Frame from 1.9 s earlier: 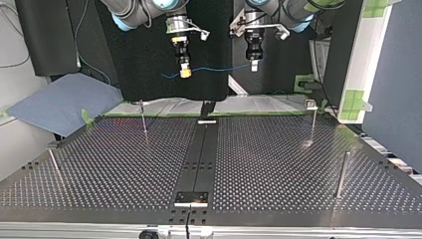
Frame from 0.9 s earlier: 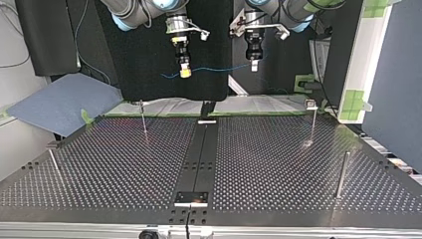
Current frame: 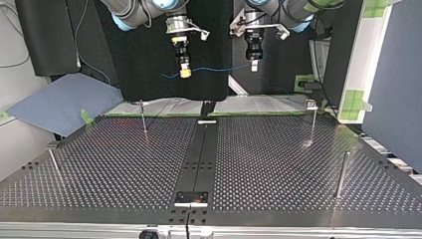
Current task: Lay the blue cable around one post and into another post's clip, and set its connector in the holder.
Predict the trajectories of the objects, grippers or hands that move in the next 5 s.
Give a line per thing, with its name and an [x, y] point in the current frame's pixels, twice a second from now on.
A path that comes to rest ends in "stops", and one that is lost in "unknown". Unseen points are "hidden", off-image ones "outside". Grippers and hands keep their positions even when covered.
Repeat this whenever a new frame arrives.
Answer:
blue cable: [233, 69] [233, 69] [233, 66] [233, 66] [233, 66] [237, 71] [239, 81] [248, 91] [263, 103] [280, 111] [299, 124]
robot's left gripper: [254, 70] [253, 69] [253, 68] [253, 68] [253, 68] [251, 74] [265, 79] [283, 94] [314, 104] [347, 122] [390, 142]
robot's right gripper: [185, 72] [185, 72] [186, 68] [186, 68] [186, 68] [197, 73] [188, 86] [191, 96] [204, 104] [216, 110] [224, 118]

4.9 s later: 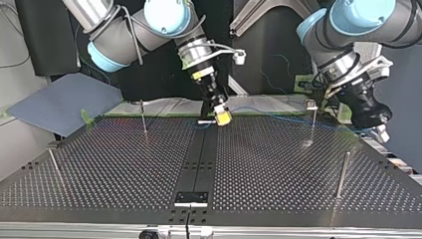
blue cable: [297, 121] [306, 138] [312, 154] [311, 167] [306, 169] [301, 165] [298, 161] [296, 159] [290, 159] [280, 160] [275, 160]
robot's left gripper: [384, 138] [402, 160] [414, 179] [391, 185] [390, 181] [367, 176] [363, 171] [359, 165] [353, 170] [341, 172] [340, 171]
robot's right gripper: [222, 115] [226, 132] [230, 146] [230, 167] [226, 170] [221, 162] [216, 149] [208, 137] [194, 134] [169, 132] [156, 125]

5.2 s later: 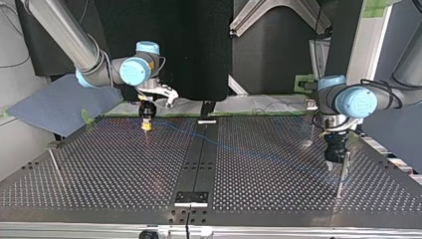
blue cable: [274, 160] [267, 155] [262, 153] [260, 151] [266, 144] [269, 142] [270, 142] [271, 144] [273, 146] stops
robot's right gripper: [148, 123] [123, 114] [103, 100] [90, 87] [100, 69] [101, 80] [104, 92] [113, 92] [126, 85] [127, 86] [130, 85]

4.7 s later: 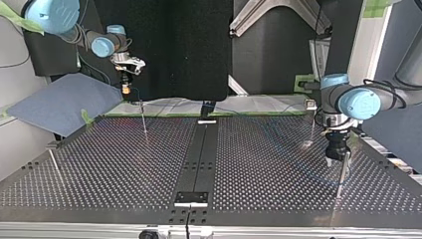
robot's left gripper: [339, 167] [340, 167] [342, 166] [342, 161] [339, 156] [332, 155] [327, 153] [322, 143] [318, 141] [334, 137] [372, 154]

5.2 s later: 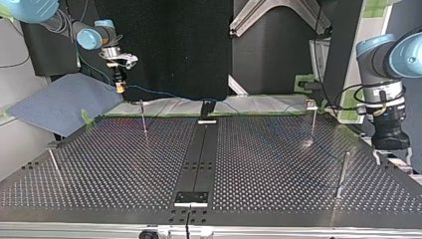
robot's left gripper: [392, 161] outside outside [397, 173] [375, 160] [371, 152] [364, 141] [358, 130] [355, 121] stops

